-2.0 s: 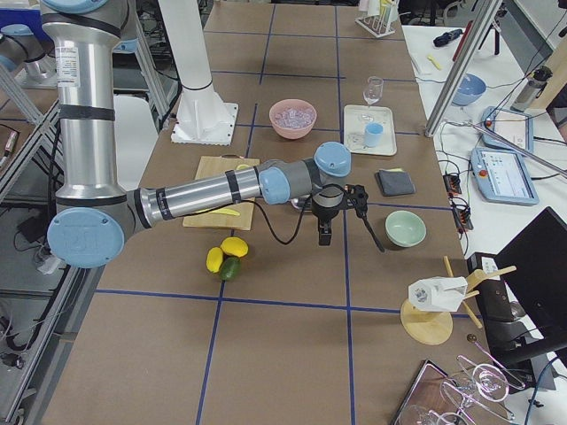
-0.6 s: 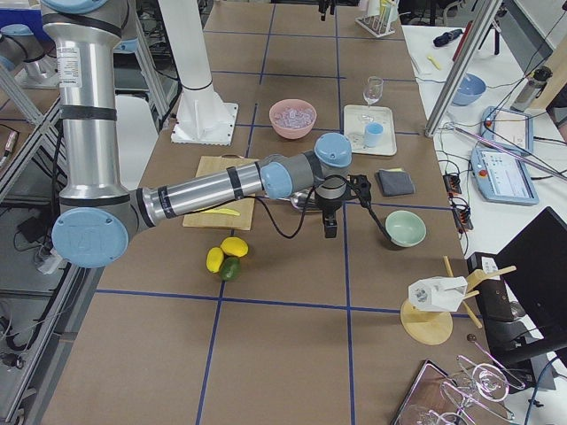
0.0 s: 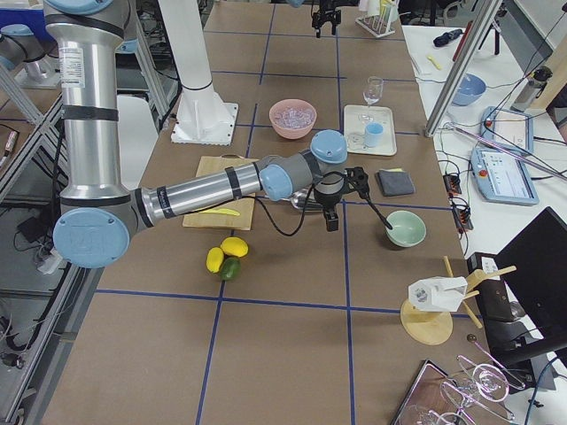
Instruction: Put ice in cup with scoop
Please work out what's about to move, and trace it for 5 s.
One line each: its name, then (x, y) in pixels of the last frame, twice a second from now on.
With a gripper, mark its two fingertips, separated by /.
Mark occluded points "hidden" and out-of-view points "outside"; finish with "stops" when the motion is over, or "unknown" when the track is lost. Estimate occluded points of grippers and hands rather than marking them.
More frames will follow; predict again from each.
robot's left gripper: (332, 37)/(318, 40) (326, 58)/(308, 60) (316, 80)/(299, 82) (308, 92)/(290, 93) stops
robot's right gripper: (324, 204)/(330, 229) (320, 194)/(328, 218) (317, 188)/(327, 211) (301, 180)/(310, 202) (287, 165)/(290, 187) (284, 169)/(281, 187) (277, 176)/(273, 194) (273, 185)/(269, 202) (275, 184)/(271, 202) (275, 188)/(272, 204) (275, 194)/(272, 207)

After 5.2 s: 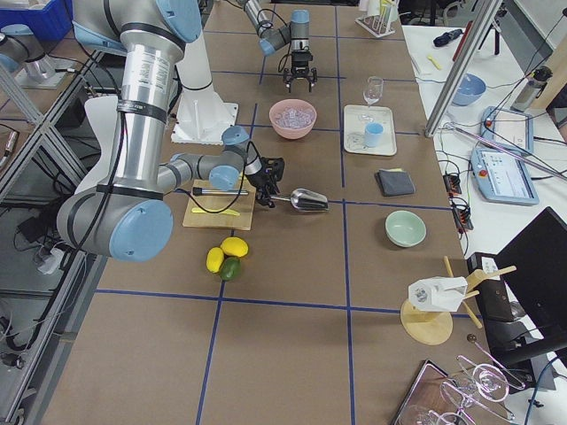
metal scoop: (303, 200) (306, 194) (309, 187) (308, 174) (302, 153) (296, 132) (293, 124) (290, 116) (289, 111) stops
robot's left gripper: (309, 93)/(290, 94) (309, 93)/(290, 94) (309, 93)/(290, 93) (309, 92)/(290, 93) (309, 93)/(290, 93) (308, 94)/(289, 94) (305, 97)/(286, 97) (302, 99)/(283, 99) (300, 102)/(281, 101) (298, 103)/(280, 102) (296, 105)/(278, 104)
robot's right gripper: (275, 197)/(273, 207) (275, 199)/(274, 203) (280, 189)/(279, 193) (279, 168)/(280, 172) (277, 154)/(279, 157) (274, 135)/(277, 137) (270, 123)/(273, 125) (269, 116)/(273, 117) (273, 111)/(279, 112) (277, 102)/(282, 102) (278, 102)/(284, 102)

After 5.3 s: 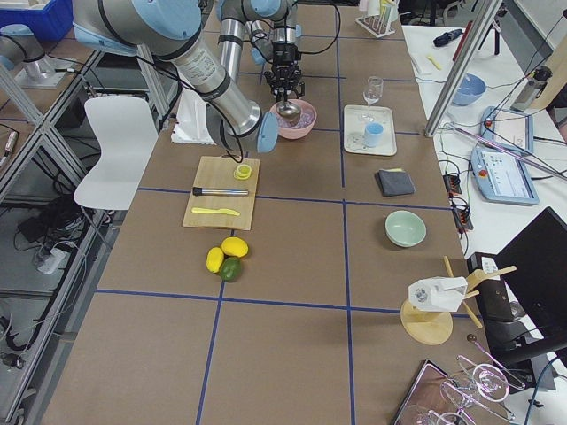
metal scoop: (288, 110) (288, 112) (289, 113) (289, 116) (289, 120) (290, 124) (288, 126) stops
robot's right gripper: (279, 103)/(285, 103) (280, 103)/(285, 103) (280, 105)/(285, 105) (283, 108)/(288, 108) (284, 115)/(289, 115) (283, 124)/(288, 125) (283, 130)/(288, 130) (281, 135)/(286, 136) (280, 135)/(285, 136) (281, 132)/(286, 133) (283, 130)/(287, 132)

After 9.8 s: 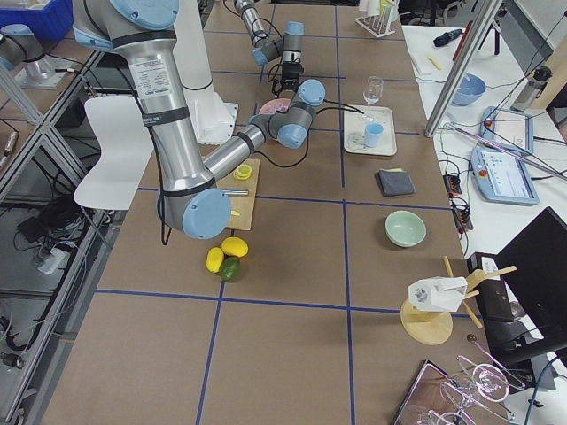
metal scoop: hidden hidden hidden (331, 107) (339, 110) (347, 113) (352, 115) stops
robot's left gripper: (297, 106)/(278, 105) (299, 104)/(280, 103) (300, 103)/(281, 101) (303, 100)/(284, 98) (308, 97)/(290, 96) (317, 92)/(298, 92) stops
robot's right gripper: (283, 129)/(288, 131) (288, 121)/(292, 124) (297, 118)/(302, 121) (313, 116)/(317, 119) (321, 118)/(324, 122) (329, 118)/(332, 122) (332, 120)/(334, 125) (334, 121)/(336, 125) (333, 121)/(335, 125) (335, 116)/(337, 120) (336, 112)/(338, 116)

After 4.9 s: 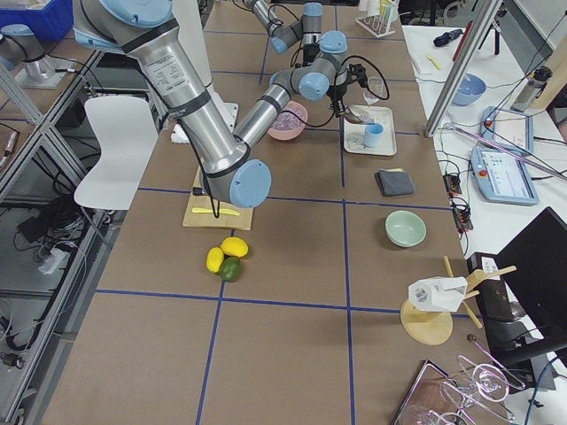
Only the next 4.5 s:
metal scoop: (356, 116) (358, 117) (359, 119) (359, 121) (355, 132) (346, 160) (333, 182) (313, 197) (307, 202) (306, 204)
robot's left gripper: (320, 89)/(302, 90) (320, 89)/(302, 90) (320, 90)/(301, 90) (320, 90)/(301, 90) (320, 89)/(302, 89) (320, 89)/(302, 89) (321, 88)/(302, 89) (321, 87)/(303, 88) (331, 75)/(313, 78) (347, 45)/(332, 51)
robot's right gripper: (336, 112)/(338, 117) (338, 112)/(340, 116) (341, 111)/(342, 115) (341, 111)/(342, 116) (337, 126)/(339, 130) (328, 156)/(328, 160) (308, 180)/(307, 184) (290, 192)/(288, 196) (283, 199)/(282, 203) (282, 200)/(280, 205)

